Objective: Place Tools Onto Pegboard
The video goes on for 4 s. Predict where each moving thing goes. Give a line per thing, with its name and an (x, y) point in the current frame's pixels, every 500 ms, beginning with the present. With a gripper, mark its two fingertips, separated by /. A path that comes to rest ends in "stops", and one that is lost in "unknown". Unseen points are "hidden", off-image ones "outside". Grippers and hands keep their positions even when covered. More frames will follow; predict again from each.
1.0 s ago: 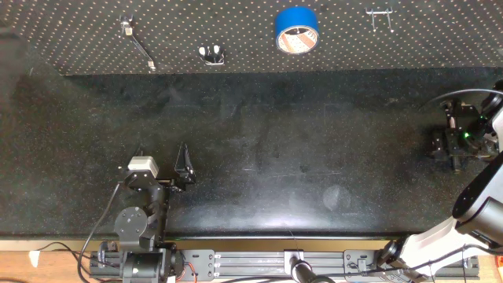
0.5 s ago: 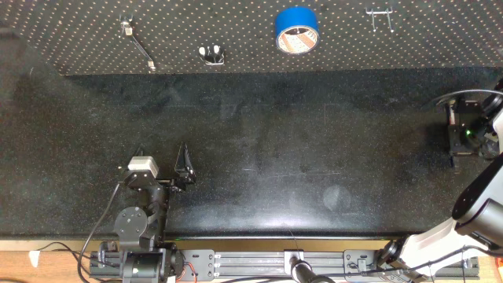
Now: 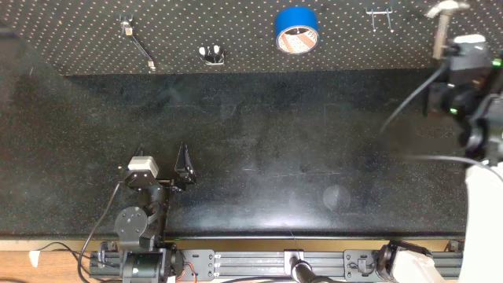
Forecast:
small claw hammer with black grip: (440, 41) (400, 38) (382, 36) (380, 35) stops
right gripper: (431, 69)/(440, 66) (395, 65)/(404, 62) (373, 74)/(389, 67) (360, 93)/(389, 80) (347, 112)/(388, 93) (347, 125)/(389, 107) (347, 139)/(390, 122) (347, 150)/(391, 134) (347, 151)/(391, 134)

